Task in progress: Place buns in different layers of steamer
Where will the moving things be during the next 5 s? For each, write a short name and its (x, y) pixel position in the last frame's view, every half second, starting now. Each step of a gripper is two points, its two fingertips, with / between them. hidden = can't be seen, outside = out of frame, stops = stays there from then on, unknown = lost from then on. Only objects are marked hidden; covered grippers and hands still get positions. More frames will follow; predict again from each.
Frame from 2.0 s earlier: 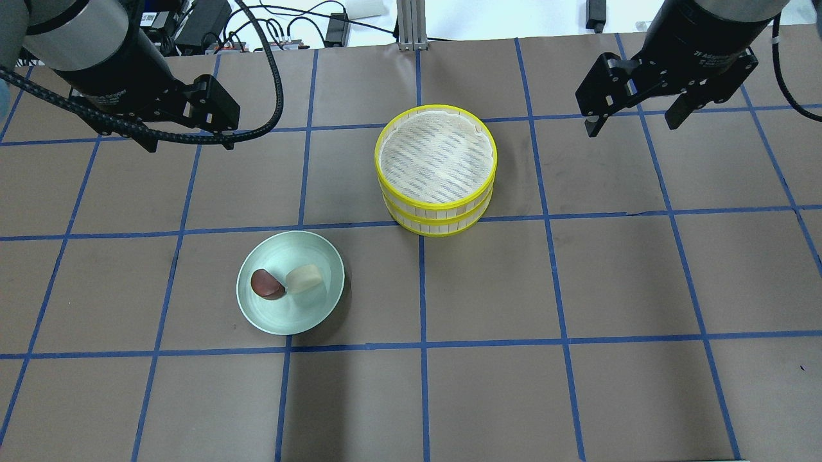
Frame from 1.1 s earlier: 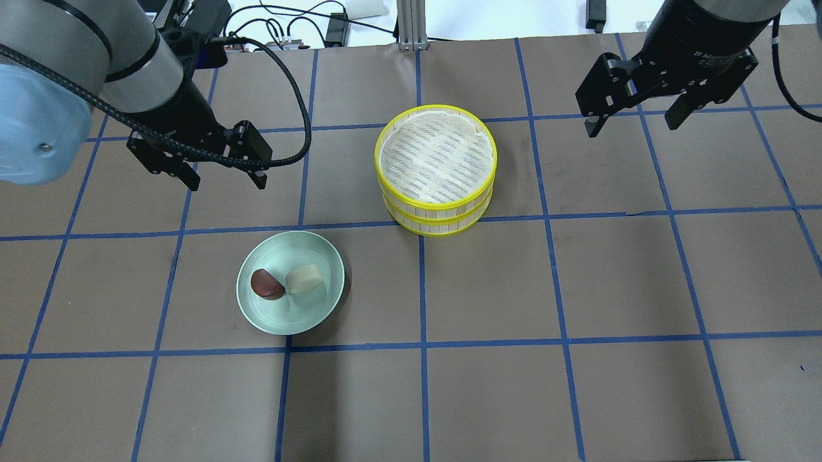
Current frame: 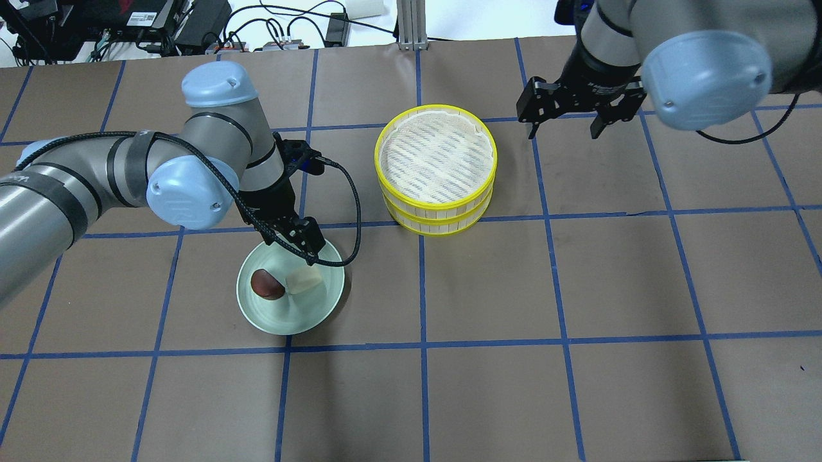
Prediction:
white bun: (303, 278) (303, 278) (303, 278) (303, 276) (305, 257) (307, 213) (323, 170) (356, 172) (389, 173) (411, 178) (412, 186)
yellow steamer layer with white liner: (435, 162) (435, 162) (435, 162) (434, 162) (434, 161) (470, 150) (547, 141) (575, 144) (604, 148) (620, 150) (591, 147)
robot's left gripper: (274, 244)/(312, 262) (280, 257)/(317, 274) (286, 269)/(320, 285) (294, 280)/(318, 291) (303, 264)/(311, 267) (297, 218)/(301, 220) (318, 167)/(322, 168) (378, 150)/(382, 150) (407, 175)/(411, 176) (405, 180)/(422, 182) (388, 163)/(430, 170)
robot's right gripper: (532, 133)/(591, 134) (480, 146)/(532, 151) (472, 158)/(516, 164) (478, 168)/(501, 171) (487, 168)/(492, 168) (519, 152)/(524, 153) (630, 141)/(635, 141) (682, 148)/(687, 148) (684, 148)/(689, 149) (682, 148)/(687, 149) (659, 146)/(664, 147)

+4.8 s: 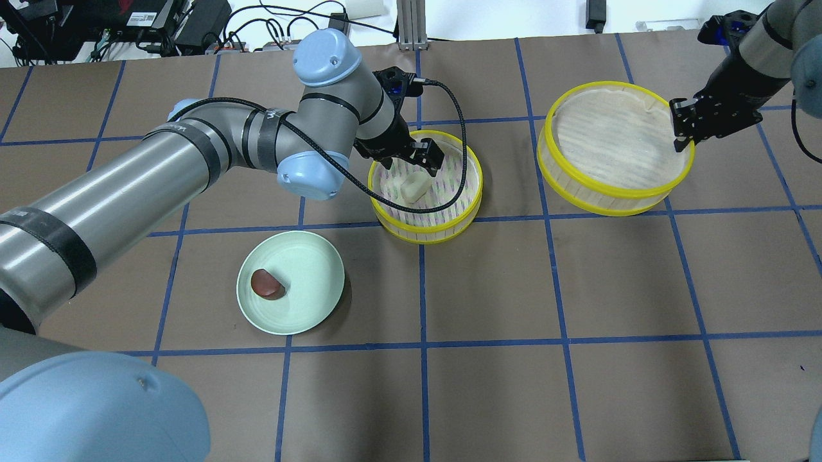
brown bun: (267, 285) (267, 285) (267, 285) (267, 285) (267, 285) (267, 285) (270, 288) (275, 273) (283, 227) (302, 178) (364, 150)
yellow steamer layer with white liner: (615, 149) (541, 144) (472, 153) (420, 162) (418, 167) (422, 165) (424, 168) (425, 170) stops
robot's left gripper: (393, 169)/(432, 175) (354, 160)/(398, 167) (282, 177)/(328, 182) (256, 230)/(300, 236) (246, 260)/(288, 268) (249, 276)/(289, 284) (257, 290)/(286, 296) (271, 284)/(278, 285) (274, 226)/(282, 226) (295, 182)/(301, 182) (361, 149)/(367, 148)
robot's right gripper: (676, 147)/(681, 148) (604, 148)/(609, 149) (528, 157)/(532, 158) (475, 171)/(480, 172) (474, 175)/(478, 176) (479, 171)/(484, 172) (480, 174)/(484, 175) (481, 176)/(486, 177) (485, 175)/(493, 176) (491, 152)/(537, 158) (552, 132)/(612, 140)

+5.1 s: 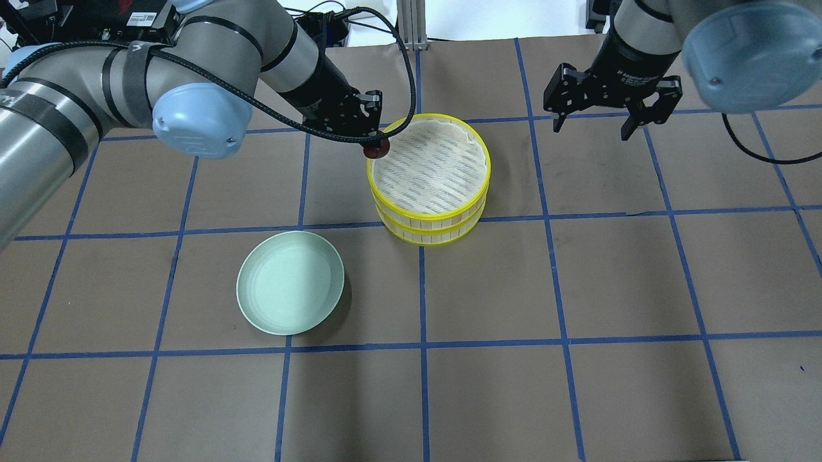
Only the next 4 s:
brown bun: (375, 146) (419, 148) (410, 157) (393, 166) (396, 165) stops
robot's left gripper: (372, 147)/(378, 145) (414, 150)/(421, 148) (407, 158)/(434, 149) (397, 155)/(439, 141) (354, 155)/(401, 149) (282, 162)/(337, 165) (216, 166)/(280, 165) (185, 169)/(253, 165) (182, 170)/(251, 166)
robot's right gripper: (558, 126)/(620, 134) (550, 105)/(620, 111) (539, 114)/(611, 116) stops

